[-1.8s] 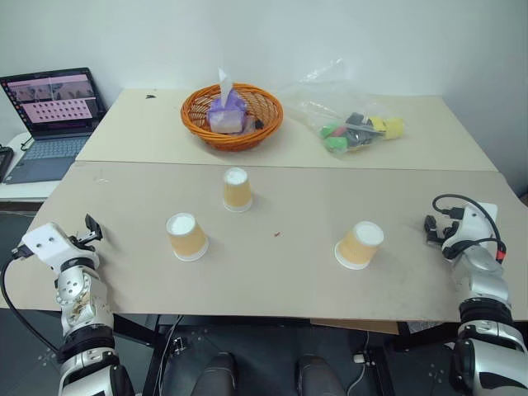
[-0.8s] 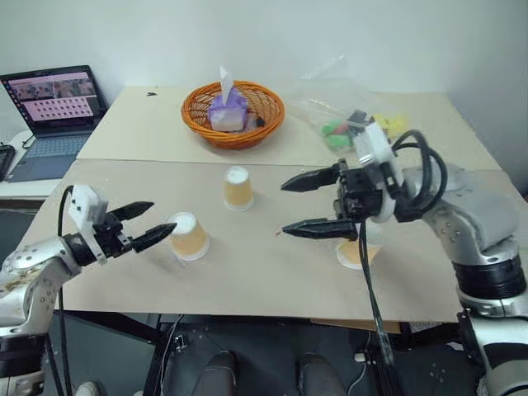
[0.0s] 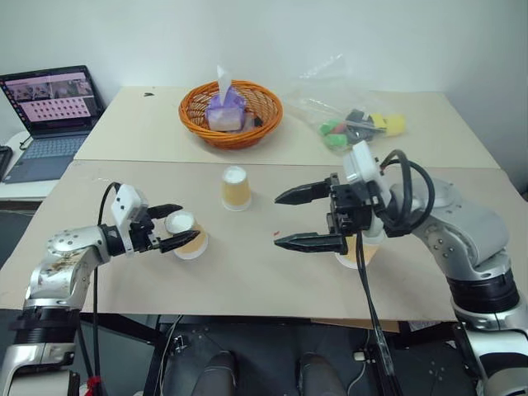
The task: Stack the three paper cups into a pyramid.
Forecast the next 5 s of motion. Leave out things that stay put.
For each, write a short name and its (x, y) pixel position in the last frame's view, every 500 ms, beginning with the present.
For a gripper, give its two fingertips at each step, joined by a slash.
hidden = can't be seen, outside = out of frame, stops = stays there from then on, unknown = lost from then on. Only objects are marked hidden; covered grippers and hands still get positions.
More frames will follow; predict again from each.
tan paper cup: (187, 236) (197, 227) (276, 229) stops
tan paper cup: (238, 188) (238, 188) (238, 188) (238, 188) (238, 188) (238, 188) (244, 187) (251, 186) stops
left gripper: (200, 232)/(183, 207) (211, 223)/(194, 202) (290, 229)/(278, 205) (292, 236)/(280, 205) (275, 199)/(255, 165) (246, 189)/(214, 176) (236, 189)/(201, 186) (239, 179)/(207, 170) (239, 184)/(214, 171) (239, 190)/(220, 172) (257, 188)/(239, 167)
right gripper: (274, 242)/(275, 201) (273, 239)/(276, 197) (276, 236)/(280, 196) (278, 232)/(284, 192) (278, 230)/(285, 191) (277, 228)/(283, 191) (276, 228)/(282, 191) (276, 227)/(283, 190) (278, 226)/(286, 189) (280, 225)/(290, 187) (280, 224)/(290, 186)

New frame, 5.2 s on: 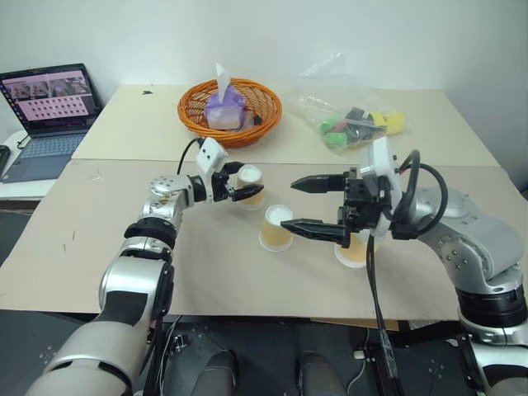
tan paper cup: (251, 186) (252, 187) (244, 184) (235, 218) (245, 228) stops
left gripper: (264, 186)/(247, 164) (262, 182)/(247, 167) (254, 179)/(239, 162) (243, 214)/(229, 193) (254, 225)/(241, 204) (257, 231)/(245, 204) (247, 227)/(236, 197) (236, 222)/(226, 190) (227, 218)/(218, 184) (228, 216)/(218, 182) (228, 213)/(218, 180)
right gripper: (280, 224)/(290, 186) (281, 224)/(292, 186) (282, 224)/(293, 187) (281, 228)/(293, 193) (283, 224)/(295, 189) (288, 220)/(301, 184) (327, 231)/(343, 200) (366, 242)/(385, 217) (384, 258)/(404, 238) (363, 250)/(381, 227) (342, 241)/(358, 217)

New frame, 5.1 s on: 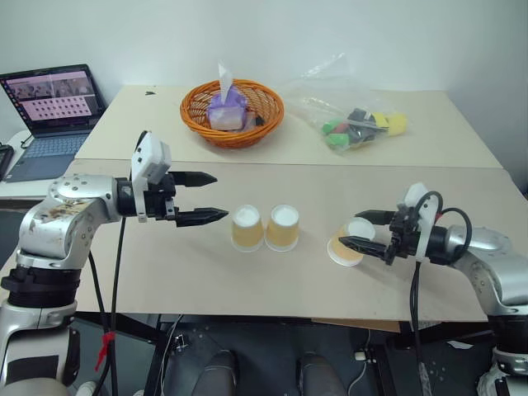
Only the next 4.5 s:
tan paper cup: (351, 243) (340, 216) (298, 136) (266, 195) (259, 199) stops
left gripper: (229, 213)/(218, 180) (229, 213)/(218, 180) (233, 215)/(222, 183) (234, 215)/(224, 183) (234, 217)/(224, 185) (234, 219)/(223, 187) (233, 220)/(222, 188) (218, 211)/(202, 184) (164, 199)/(135, 192) (115, 200)/(79, 211)
right gripper: (338, 239)/(354, 215) (333, 211)/(346, 187) (294, 132)/(305, 95) (255, 196)/(257, 164) (247, 201)/(248, 171) (246, 200)/(247, 171) (245, 198)/(245, 168) (288, 165)/(296, 140) (365, 149)/(391, 140) (382, 191)/(414, 192)

